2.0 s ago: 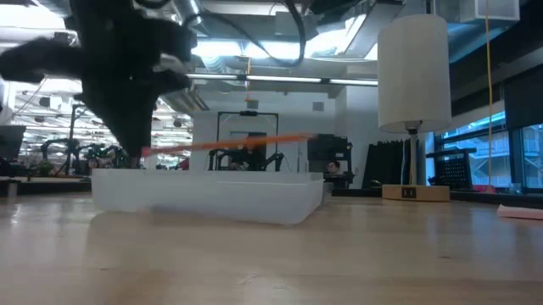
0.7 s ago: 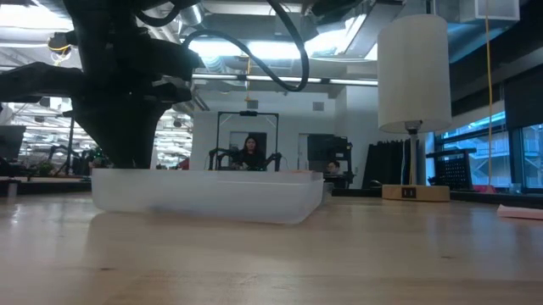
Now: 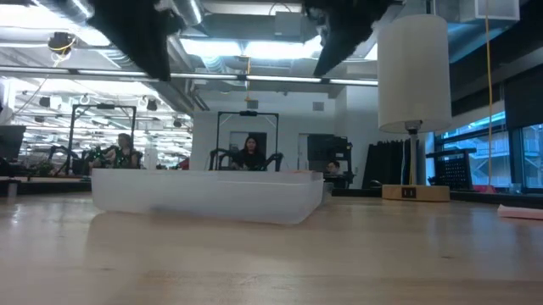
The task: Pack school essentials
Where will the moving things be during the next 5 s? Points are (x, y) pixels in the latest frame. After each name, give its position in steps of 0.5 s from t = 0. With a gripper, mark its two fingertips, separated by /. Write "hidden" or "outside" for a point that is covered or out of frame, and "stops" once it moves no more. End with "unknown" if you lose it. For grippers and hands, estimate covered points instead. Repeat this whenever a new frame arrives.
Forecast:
robot's left gripper: (165, 76)/(157, 74) (156, 33)/(152, 29) stops
robot's right gripper: (318, 74)/(317, 77) (314, 111)/(315, 112) (319, 161)/(320, 160) (316, 182)/(316, 180) (315, 180)/(315, 179) (319, 187)/(320, 186) (319, 194)/(320, 192) (321, 197)/(322, 195) (322, 196)/(322, 196) (321, 197)/(321, 196) (316, 195)/(316, 194)

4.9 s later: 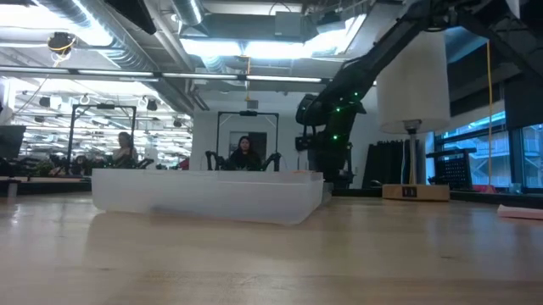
orange pencil: hidden hidden (268, 151) (239, 116) (242, 129) (254, 153) (260, 169) (259, 172) hidden hidden hidden
robot's left gripper: (153, 34)/(148, 30) (153, 34)/(148, 30) (153, 34)/(148, 30) (153, 34)/(148, 30) (153, 34)/(148, 30) (153, 34)/(148, 30) (153, 34)/(148, 30) (153, 34)/(148, 30) (153, 34)/(148, 30) (135, 38)/(132, 31) (70, 27)/(67, 15)
robot's right gripper: (318, 195)/(318, 194) (309, 194)/(309, 194) (302, 154)/(302, 153) (285, 119)/(287, 121) (291, 140)/(292, 142) (300, 165)/(301, 167) (304, 167)/(305, 169) (306, 173)/(307, 174) (305, 173)/(308, 175) (297, 156)/(300, 160) (304, 97)/(303, 100)

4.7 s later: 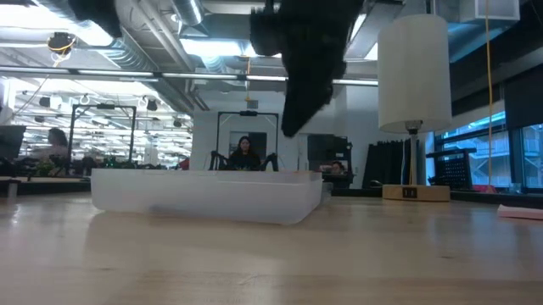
robot's left gripper: (116, 36)/(114, 27) (22, 34)/(20, 20) outside outside outside outside outside outside outside outside outside
robot's right gripper: (287, 129)/(289, 135) (306, 51)/(304, 59) outside outside stops

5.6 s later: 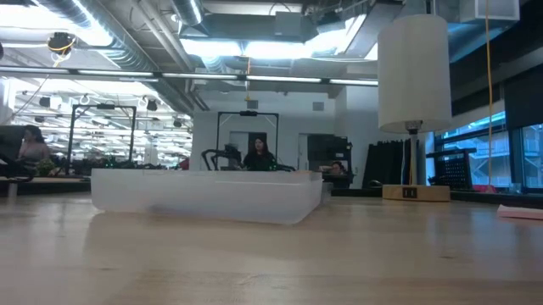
green and yellow crayon box: hidden hidden hidden hidden (14, 113) (110, 123) (152, 137) (165, 148) (165, 151) stops
robot's left gripper: outside outside outside outside outside (114, 138)/(119, 129) (152, 151)/(173, 146) (167, 156)/(192, 149) (159, 165)/(190, 159) stops
robot's right gripper: outside outside outside outside outside outside outside/(288, 2) stops

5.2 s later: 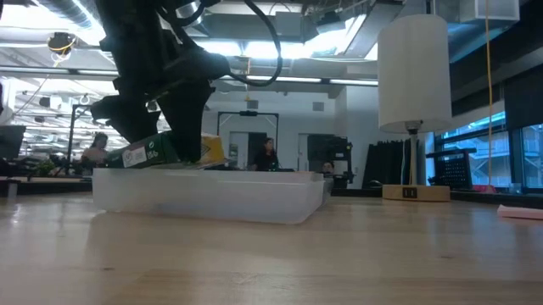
green and yellow crayon box: (164, 154) (159, 170) (157, 176) stops
robot's left gripper: (161, 166)/(193, 159) (157, 167)/(199, 158) (161, 152)/(201, 137) (155, 86)/(165, 45) (151, 63)/(153, 19) (151, 67)/(147, 32) (150, 75)/(143, 52) (153, 77)/(152, 55) (160, 82)/(164, 63) (159, 82)/(164, 63) (158, 81)/(156, 62)
robot's right gripper: outside outside outside outside outside/(313, 13) (428, 63)/(428, 65) (490, 82)/(494, 81) (510, 160)/(526, 159) (518, 200)/(536, 198) (487, 205)/(503, 206) (445, 180)/(456, 185)

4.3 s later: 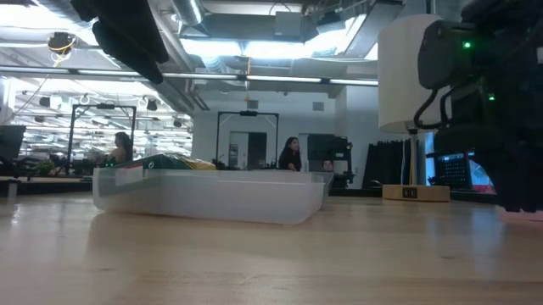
pink sticky note pad: (523, 214) (514, 214) (514, 214) (514, 214) (514, 214) (514, 214) (514, 214) (514, 214) (514, 214) (514, 214) (511, 207)
robot's left gripper: (160, 82)/(164, 63) (157, 82)/(158, 62) (161, 81)/(135, 63) stops
robot's right gripper: (521, 216)/(538, 215) (452, 193)/(464, 199) (442, 149)/(450, 152) (450, 148)/(457, 151) (450, 148)/(457, 151) (485, 152)/(494, 156) (528, 186)/(534, 184) (534, 209)/(529, 205) (530, 224)/(522, 219) stops

